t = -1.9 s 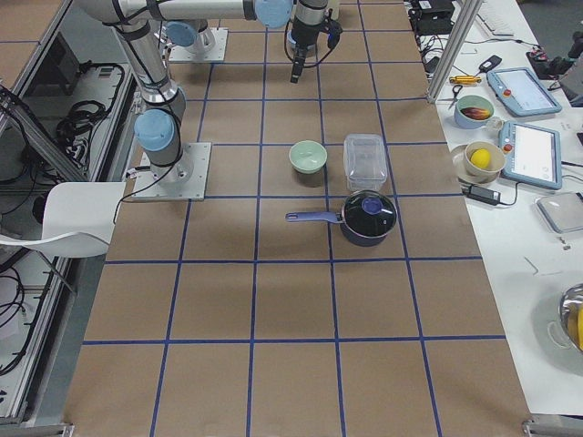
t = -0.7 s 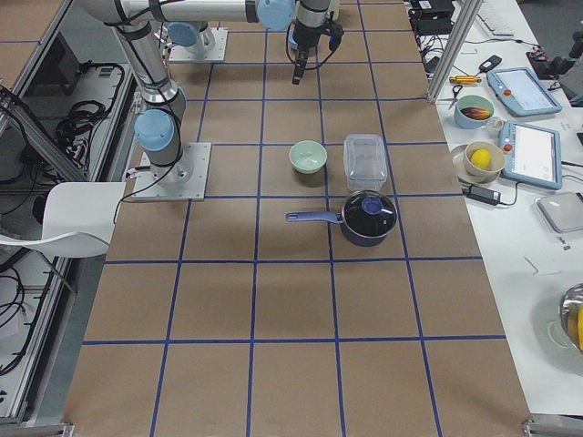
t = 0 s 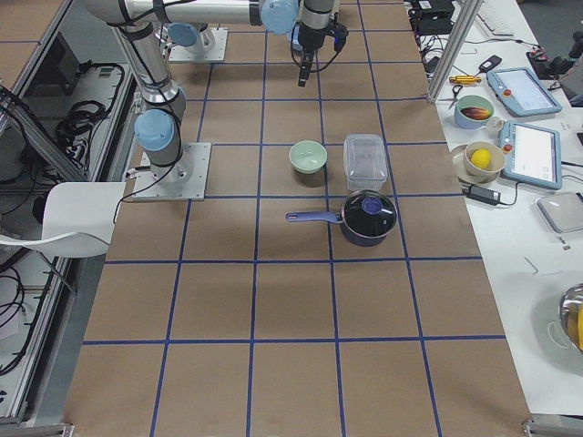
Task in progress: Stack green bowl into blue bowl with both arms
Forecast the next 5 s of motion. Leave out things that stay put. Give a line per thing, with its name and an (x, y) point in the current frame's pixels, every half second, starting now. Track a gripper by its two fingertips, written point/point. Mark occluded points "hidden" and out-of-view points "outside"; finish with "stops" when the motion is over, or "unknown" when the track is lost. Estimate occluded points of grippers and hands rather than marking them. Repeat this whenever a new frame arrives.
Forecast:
blue bowl: (302, 40) (302, 40) (302, 40) (302, 40) (302, 40) (302, 40) hidden hidden hidden hidden (319, 78)
robot's left gripper: outside/(299, 1) outside/(299, 1) outside/(308, 4) (307, 7)/(309, 17) (306, 13)/(308, 24) (301, 22)/(302, 32) (299, 25)/(298, 34) (300, 29)/(300, 30) (309, 20)/(309, 20) (319, 33)/(319, 33) (316, 63)/(316, 64)

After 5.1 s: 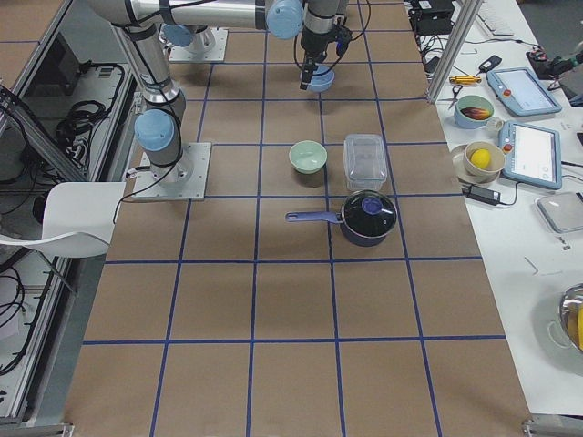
green bowl: (308, 157) (308, 157) (308, 157) (308, 157) (308, 157) (308, 157) (312, 153) (316, 146) (321, 140) (322, 120) (322, 94)
blue bowl: (319, 78) (318, 84) (317, 90) stops
robot's left gripper: (314, 68)/(314, 68) (313, 82)/(313, 82) (319, 64)/(320, 73) (328, 22)/(328, 34) outside/(328, 5) outside/(325, 1) stops
robot's right gripper: (306, 71)/(303, 89) (306, 71)/(303, 89) (305, 72)/(303, 89) (312, 89)/(310, 106) (320, 113)/(318, 129) (319, 130)/(316, 145) (311, 140)/(307, 153) (309, 150)/(308, 152) (318, 139)/(318, 139) (330, 94)/(329, 95) (325, 76)/(325, 76)

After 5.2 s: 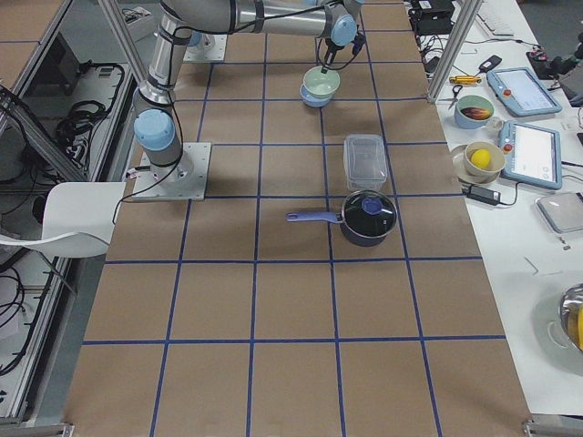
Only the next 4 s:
robot's left gripper: outside/(320, 3) outside/(320, 3) outside/(320, 3) outside/(320, 3) outside/(320, 6) outside/(312, 11) outside/(306, 10) outside/(302, 3) outside/(301, 0)
robot's right gripper: (324, 72)/(323, 73) (315, 72)/(315, 73) (314, 71)/(313, 76) (323, 64)/(319, 76) (333, 64)/(332, 79) (326, 62)/(326, 80) (315, 61)/(314, 80) (307, 64)/(304, 83) (296, 69)/(294, 87)

